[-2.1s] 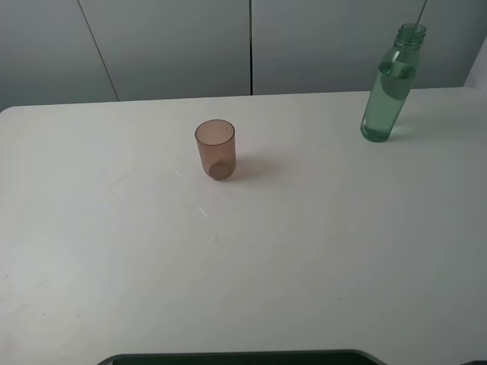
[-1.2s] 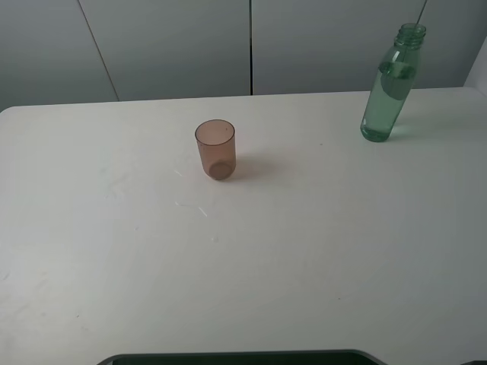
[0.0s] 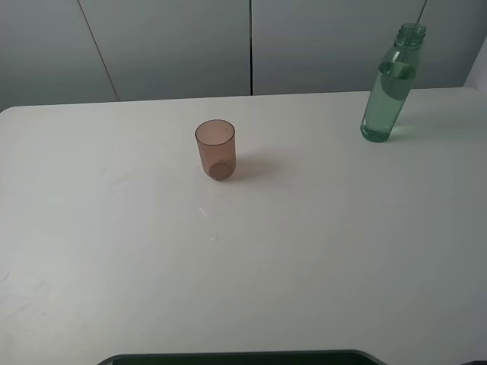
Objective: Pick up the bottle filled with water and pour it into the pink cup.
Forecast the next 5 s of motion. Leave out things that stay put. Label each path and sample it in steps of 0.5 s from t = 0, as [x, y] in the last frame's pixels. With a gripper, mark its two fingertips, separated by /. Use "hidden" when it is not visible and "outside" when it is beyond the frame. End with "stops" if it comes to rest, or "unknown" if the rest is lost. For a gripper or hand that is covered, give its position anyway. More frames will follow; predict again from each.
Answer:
green transparent bottle: [393, 84] [393, 84] [393, 84] [393, 84] [393, 84] [393, 84] [393, 84] [393, 84] [394, 82] [392, 81] [383, 78]
black robot gripper: outside outside [432, 17]/[468, 15] [416, 38]/[460, 36] [389, 73]/[446, 71] [369, 93]/[433, 91] [362, 88]/[422, 86] [359, 84]/[415, 84] [366, 78]/[414, 79] [369, 79]/[409, 78] [360, 77]/[400, 74]

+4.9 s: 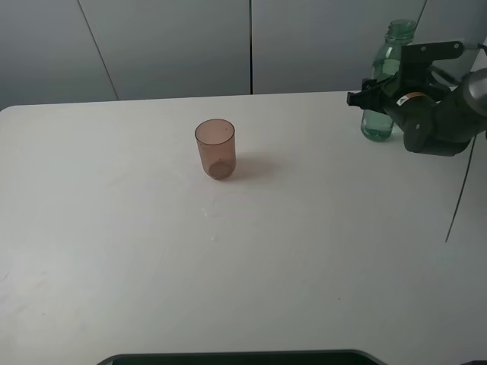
green transparent bottle: [389, 81] [354, 58] [316, 49] [297, 65] [291, 76] [286, 88] [283, 102] [282, 103] [282, 103] [283, 100] [283, 97]
black robot gripper: [365, 81]/[406, 78] [330, 61]/[372, 53] [292, 57]/[333, 38] [278, 78]/[307, 48] [276, 93]/[295, 57] [275, 106]/[286, 67] [277, 123]/[280, 82] [277, 123]/[279, 82] [279, 124]/[277, 83] [280, 121]/[275, 80] [281, 117]/[274, 77]

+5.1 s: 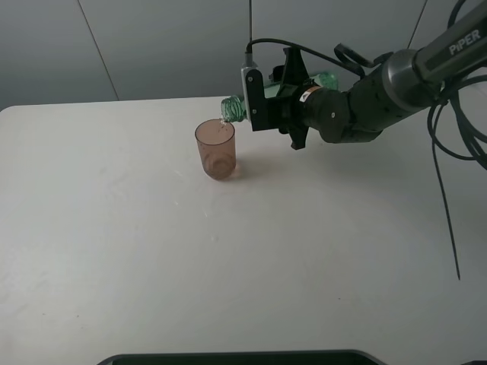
green transparent bottle: [283, 96] [284, 94] [284, 94] [284, 93] [284, 91] [284, 88] [282, 75] [310, 39] [377, 48] [414, 74] [419, 93]
black robot gripper: [282, 116]/[273, 76] [283, 115]/[273, 75] [284, 115]/[273, 75] [284, 114]/[272, 74] [284, 112]/[273, 71] [284, 110]/[274, 69] [273, 94]/[283, 55] [291, 44]/[329, 26] [350, 42]/[397, 41] [385, 69]/[432, 69] [390, 90]/[435, 90]

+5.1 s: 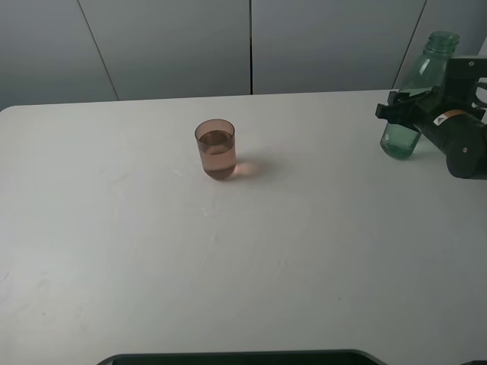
black robot gripper: [391, 93]/[436, 93] [393, 74]/[447, 72] [394, 54]/[459, 50] [411, 2]/[476, 0] outside outside outside outside outside outside outside

